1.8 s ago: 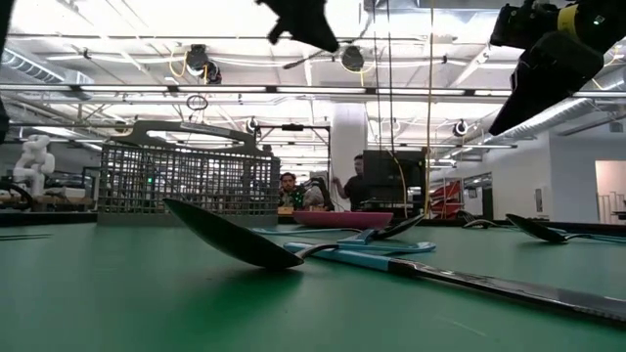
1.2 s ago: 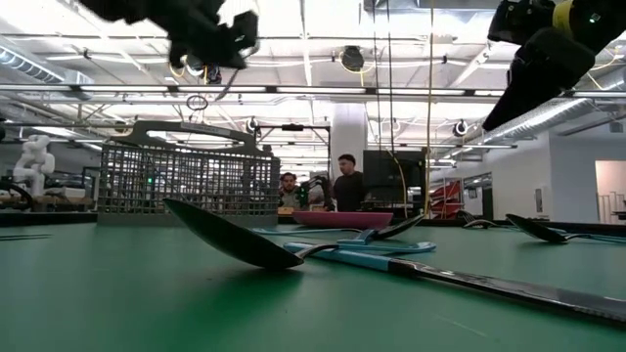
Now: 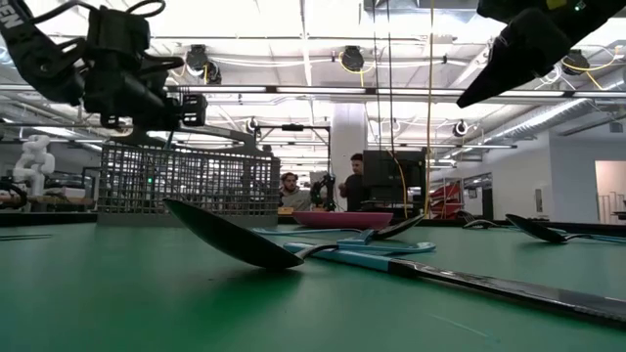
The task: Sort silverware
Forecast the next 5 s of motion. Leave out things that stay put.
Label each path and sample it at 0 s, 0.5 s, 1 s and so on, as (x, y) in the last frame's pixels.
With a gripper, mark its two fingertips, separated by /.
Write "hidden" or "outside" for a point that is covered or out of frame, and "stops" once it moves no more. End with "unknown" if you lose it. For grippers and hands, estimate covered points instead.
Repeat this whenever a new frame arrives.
blue-handled fork: (172, 135) (170, 147) (182, 176) stops
robot's left gripper: (178, 124)/(179, 124) (176, 127)/(181, 127) (179, 116)/(189, 115) (217, 76)/(227, 77) (256, 85)/(261, 79) (259, 83)/(259, 73) (317, 54)/(313, 46) (331, 46)/(325, 38) (342, 45)/(339, 37) (344, 43)/(342, 34) (339, 52)/(337, 44)
robot's right gripper: (458, 105)/(458, 105) (456, 104)/(457, 105) (457, 104)/(457, 105) (456, 104)/(457, 105) (453, 101)/(454, 102) (451, 98)/(453, 100) (539, 66)/(533, 87) outside outside outside outside

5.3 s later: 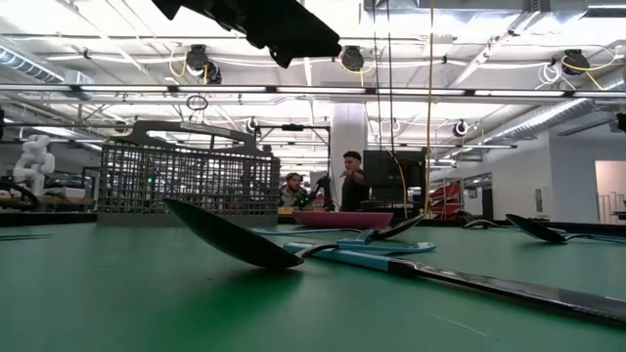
blue-handled fork: hidden hidden hidden (589, 58) (514, 35) (469, 31) (454, 30) (449, 30) (444, 31) (437, 39) (393, 48)
robot's left gripper: (340, 52)/(337, 44) (340, 50)/(338, 42) (341, 50)/(338, 41) (345, 43)/(343, 34) (381, 1)/outside (407, 15)/(414, 1) (436, 18)/outside (447, 10)/outside (453, 5)/(455, 3) (448, 12)/(448, 12) (409, 44)/(409, 44)
robot's right gripper: outside outside outside (565, 53)/(568, 59) outside outside outside outside outside outside outside

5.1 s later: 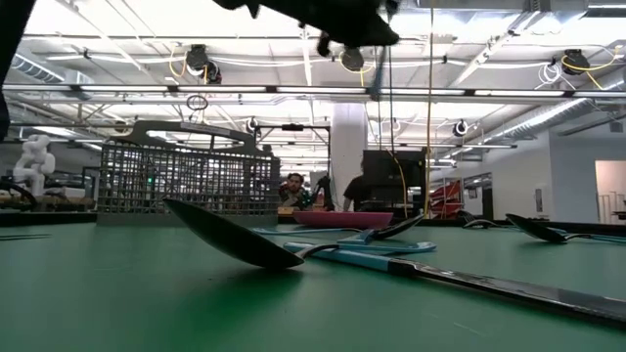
blue-handled fork: (382, 50) (293, 48) (225, 85) (198, 106) (183, 117) (180, 132) (181, 148) (185, 170) stops
robot's left gripper: (395, 37)/(395, 37) (292, 27)/(292, 27) (226, 75)/(226, 75) (207, 100)/(207, 100) (186, 116)/(186, 116) (186, 125)/(188, 125) (184, 126)/(189, 126) (190, 123)/(201, 124) (212, 81)/(221, 78) (215, 80)/(224, 76) (225, 66)/(233, 60)
robot's right gripper: outside (492, 64)/(502, 72) (483, 103)/(491, 109) (473, 106)/(481, 109) (472, 108)/(480, 110) (471, 107)/(480, 110) (470, 106)/(479, 110) (470, 105)/(478, 111) (480, 119)/(487, 125) (477, 123)/(485, 128) (476, 124)/(483, 128)

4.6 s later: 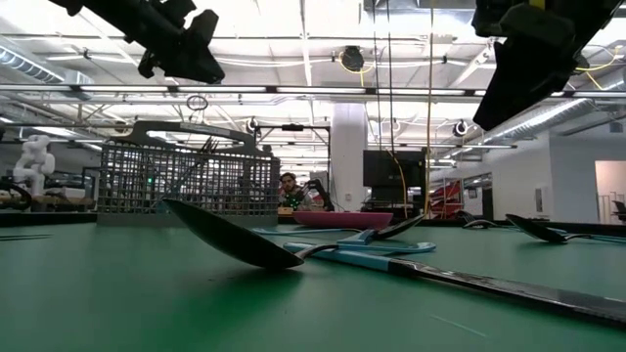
robot's left gripper: (215, 80)/(224, 76) (227, 60)/(235, 53) (233, 60)/(240, 52) (233, 60)/(240, 52) (233, 60)/(240, 52) (243, 47)/(249, 36) (265, 77)/(269, 64) (269, 72)/(273, 58) stops
robot's right gripper: (476, 123)/(484, 129) (472, 123)/(480, 128) (465, 121)/(472, 125) (456, 120)/(465, 125) (457, 121)/(464, 125) (489, 146)/(495, 145) (555, 196)/(561, 187) (566, 211)/(571, 201) (562, 233)/(568, 225) (562, 243)/(570, 238) (569, 246)/(571, 245)

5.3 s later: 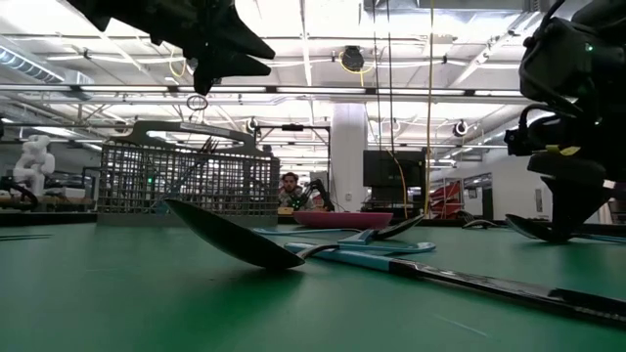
blue-handled fork: (585, 236) (562, 227) (511, 162) (459, 97) (422, 47) (414, 34) (413, 34) (413, 35) (414, 35) (414, 34) (400, 43)
robot's left gripper: (271, 71)/(274, 57) (271, 71)/(274, 57) (271, 71)/(274, 57) (287, 63)/(290, 48) (346, 47)/(348, 28) (397, 42)/(401, 23) (408, 37)/(412, 17) (409, 29)/(413, 9) (411, 29)/(412, 25) (411, 27)/(411, 26) (406, 35)/(406, 34)
robot's right gripper: (560, 241)/(560, 241) (517, 212)/(517, 212) (485, 170)/(485, 170) (430, 104)/(430, 104) (405, 19)/(405, 19) (396, 4)/(396, 4) (396, 6)/(396, 6) (396, 6)/(396, 6) (396, 7)/(396, 7) (396, 7)/(396, 10) outside/(408, 12)

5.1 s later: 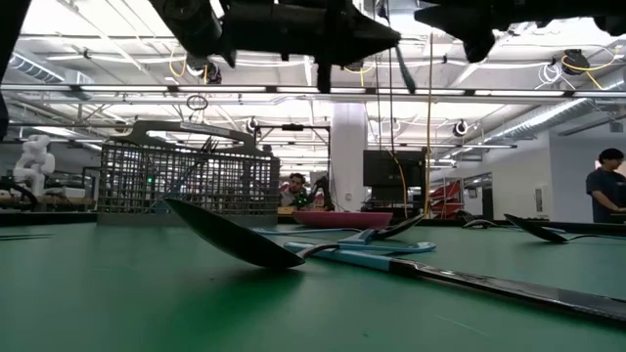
blue-handled fork: (397, 45) (292, 50) (221, 87) (172, 121) (169, 150) (182, 175) stops
robot's left gripper: (397, 37)/(398, 36) (294, 51)/(294, 51) (203, 81)/(204, 81) (178, 113)/(179, 113) (168, 128)/(169, 128) (167, 128)/(172, 127) (176, 109)/(185, 107) (239, 96)/(247, 91) (300, 85)/(307, 79) (321, 99)/(328, 93) (316, 104)/(322, 100)
robot's right gripper: outside/(416, 15) (426, 16)/(423, 34) (425, 24)/(422, 42) (425, 21)/(422, 39) (425, 22)/(422, 39) (425, 21)/(422, 39) (425, 23)/(422, 41) (425, 24)/(422, 41) (425, 48)/(425, 62) (435, 95)/(441, 104) (481, 135)/(493, 134)

